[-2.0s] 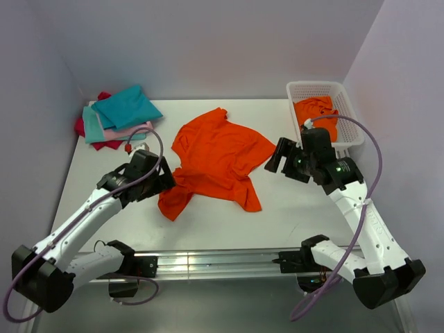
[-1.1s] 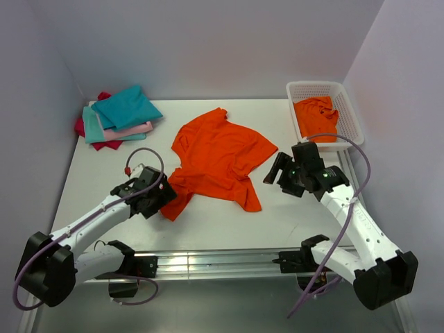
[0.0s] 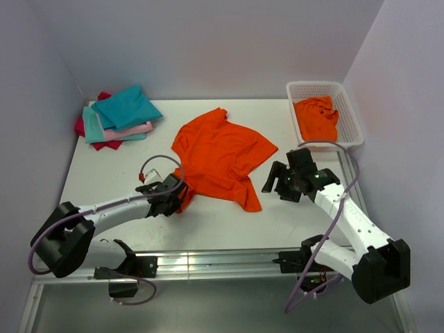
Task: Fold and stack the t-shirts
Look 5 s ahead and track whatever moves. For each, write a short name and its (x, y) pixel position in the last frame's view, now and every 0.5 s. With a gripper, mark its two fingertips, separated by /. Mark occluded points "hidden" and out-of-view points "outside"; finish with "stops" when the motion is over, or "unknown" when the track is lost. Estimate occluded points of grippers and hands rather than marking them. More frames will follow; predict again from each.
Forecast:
orange t-shirt: (216, 160) (216, 160) (217, 159) (222, 156) (230, 151) (208, 164) (206, 98) (211, 100) (216, 150) (216, 158) (215, 159)
robot's left gripper: (177, 206)/(177, 206) (172, 197)/(172, 197) (165, 195)/(165, 195) (159, 159)/(159, 159) (124, 91)/(124, 91) (132, 75)/(132, 75) (137, 36)/(137, 36) (123, 89)/(123, 89) (150, 192)/(150, 192) (152, 208)/(160, 200) (155, 170)/(155, 170)
robot's right gripper: (263, 190)/(280, 197) (252, 199)/(266, 207) (254, 203)/(254, 203) (260, 153)/(260, 153) (313, 102)/(313, 102) (305, 105)/(305, 105) (295, 49)/(295, 49) (286, 113)/(286, 113) (274, 181)/(274, 181) (277, 193)/(286, 199) (278, 166)/(278, 166)

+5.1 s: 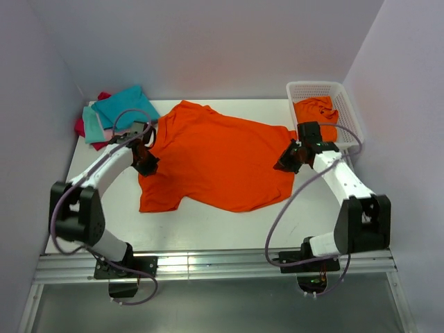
orange t-shirt: (215, 159) (215, 160) (214, 166) (212, 172) (212, 172) (212, 172) (212, 172) (212, 172) (213, 173) stops
robot's left gripper: (154, 173)/(154, 173) (156, 190)/(156, 190) (160, 213)/(160, 213) (152, 188)/(165, 177) (155, 187)/(166, 179) (155, 187)/(165, 180) (150, 184)/(160, 177) (149, 184)/(158, 178) (150, 188)/(159, 181) (152, 191)/(161, 185) (154, 179)/(163, 173)
robot's right gripper: (274, 167)/(274, 167) (256, 197)/(256, 197) (265, 197)/(265, 197) (270, 170)/(281, 176) (281, 194)/(290, 198) (282, 190)/(290, 193) (283, 191)/(289, 193) (285, 194)/(285, 194) (288, 191)/(288, 191) (293, 215)/(293, 215) (284, 198)/(305, 212)

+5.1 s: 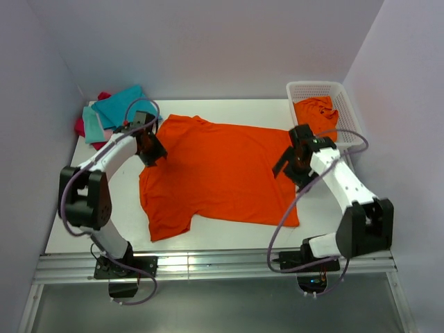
orange t-shirt: (214, 176) (214, 176) (214, 176) (215, 182) (215, 187) (215, 187) (215, 187) (215, 186) (213, 183) (211, 180) (211, 180)
robot's left gripper: (156, 165)/(164, 159) (168, 116)/(175, 110) (173, 119)/(180, 113) (174, 144)/(178, 141) (171, 126)/(178, 123) (170, 136)/(177, 132) (176, 157)/(183, 152) (181, 157)/(181, 157) (177, 127)/(177, 127) (154, 123)/(173, 117) (138, 108)/(159, 100)
robot's right gripper: (277, 178)/(296, 191) (245, 151)/(263, 160) (250, 167)/(269, 174) (250, 168)/(270, 175) (253, 176)/(272, 183) (258, 171)/(277, 178) (260, 169)/(279, 177) (260, 170)/(279, 177) (262, 175)/(280, 183) (264, 179)/(284, 186) (264, 184)/(283, 191)

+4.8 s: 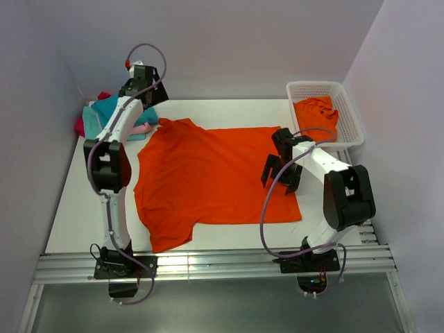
robot's left gripper: (142, 107)/(162, 99) (157, 136)/(174, 129) (156, 144)/(173, 139) (147, 135)/(166, 129) (163, 126)/(181, 120) (176, 134)/(193, 129) (184, 120)/(200, 114) (174, 104)/(192, 95) (147, 193)/(168, 182) (141, 231)/(161, 215) (147, 246)/(167, 231)
robot's right gripper: (265, 186)/(285, 193) (262, 182)/(281, 190) (265, 189)/(284, 197) (263, 176)/(282, 184) (261, 173)/(280, 181) (265, 183)/(285, 190) (266, 182)/(286, 189) (267, 168)/(289, 175) (278, 164)/(301, 172) (281, 186)/(303, 193) (285, 191)/(308, 199)

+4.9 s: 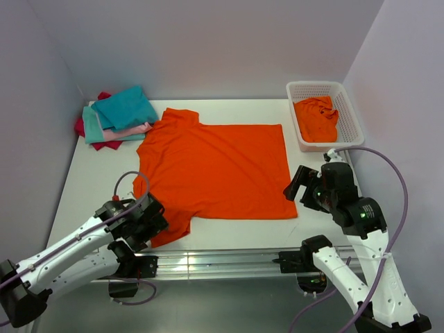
orange t-shirt: (210, 173) (210, 173) (210, 173) (210, 173) (210, 173) (210, 172) (210, 172) (210, 171) (210, 170) (210, 165) (209, 160)
robot's left gripper: (147, 245)/(166, 230) (147, 254)/(167, 240) (147, 253)/(165, 238) (154, 249)/(168, 236) (165, 239)/(168, 237) (167, 228)/(168, 228) (159, 222)/(160, 221) (159, 221)/(160, 220) (159, 218)/(160, 217) (163, 193)/(164, 193) (155, 154)/(157, 154)
robot's right gripper: (285, 191)/(308, 199) (286, 193)/(309, 201) (285, 191)/(309, 199) (282, 192)/(306, 198) (278, 191)/(303, 197) (273, 213)/(293, 224) (277, 208)/(294, 222) (287, 213)/(296, 221) (293, 216)/(293, 216) (294, 196)/(294, 196) (288, 164)/(288, 164)

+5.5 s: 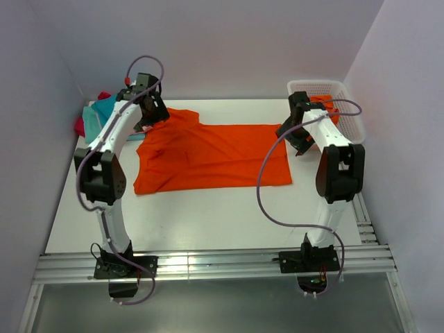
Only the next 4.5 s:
orange t-shirt: (209, 154) (209, 154) (209, 154) (213, 156) (224, 164) (225, 165) (225, 165) (226, 167) (225, 176) (223, 185)
robot's left gripper: (144, 130)/(163, 121) (137, 191)/(155, 180) (138, 191)/(154, 180) (137, 190)/(154, 179) (138, 194)/(154, 183) (150, 193)/(164, 183) (153, 198)/(161, 194) (154, 190)/(154, 190) (151, 199)/(151, 199) (133, 215)/(153, 201)
robot's right gripper: (282, 142)/(297, 155) (283, 176)/(299, 190) (282, 178)/(293, 188) (290, 182)/(290, 182) (304, 197)/(304, 197) (304, 199)/(304, 199) (304, 199)/(304, 199) (305, 203)/(305, 203) (306, 209)/(306, 209) (301, 206)/(318, 223)

